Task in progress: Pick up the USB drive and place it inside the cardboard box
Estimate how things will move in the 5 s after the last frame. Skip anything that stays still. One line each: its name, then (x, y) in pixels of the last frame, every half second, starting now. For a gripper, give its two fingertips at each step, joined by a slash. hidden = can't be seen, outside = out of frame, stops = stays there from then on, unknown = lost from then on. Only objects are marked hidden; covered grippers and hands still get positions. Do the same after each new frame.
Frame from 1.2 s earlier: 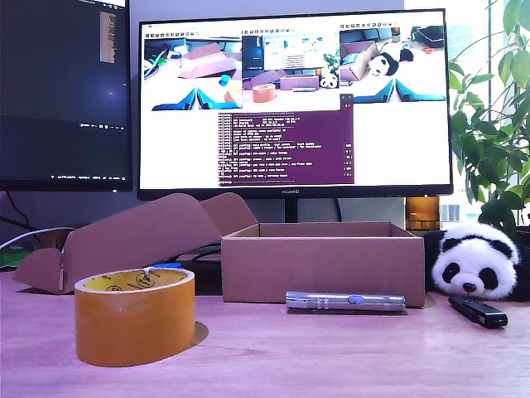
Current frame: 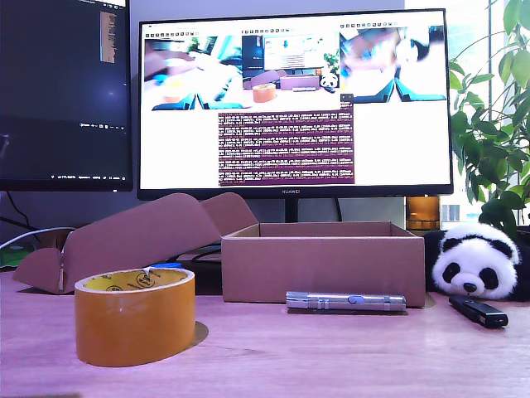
black USB drive: (478, 312) (476, 312) (475, 312) (474, 312) (471, 293) (468, 273) (466, 262) hidden hidden hidden hidden
black robot gripper: outside outside outside (460, 312)/(498, 314) (456, 291)/(490, 294) (452, 270)/(482, 273) (432, 255)/(458, 257) (389, 249)/(411, 250) (345, 242)/(363, 243) (321, 236)/(336, 237) (323, 230)/(339, 231)

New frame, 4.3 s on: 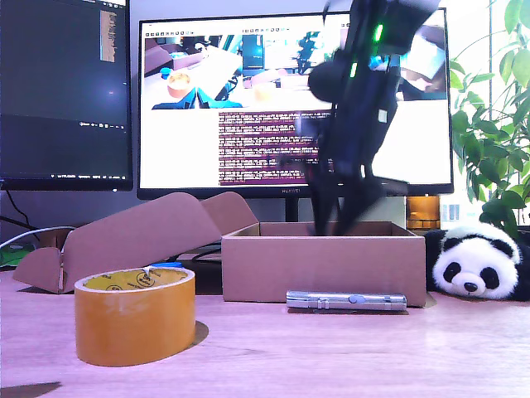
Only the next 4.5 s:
black robot gripper: (320, 239)/(335, 239) (322, 233)/(338, 233) (324, 226)/(340, 228) (325, 218)/(340, 219) (317, 201)/(324, 201) (291, 133)/(295, 133) (348, 102)/(353, 102) (469, 117)/(474, 118) outside outside

